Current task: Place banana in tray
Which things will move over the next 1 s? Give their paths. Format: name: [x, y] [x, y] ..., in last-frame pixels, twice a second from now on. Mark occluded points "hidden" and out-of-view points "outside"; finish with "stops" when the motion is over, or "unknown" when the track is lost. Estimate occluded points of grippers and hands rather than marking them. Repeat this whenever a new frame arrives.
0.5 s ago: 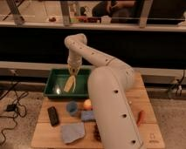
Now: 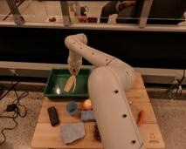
banana peel: [70, 83] [73, 85] [74, 85]

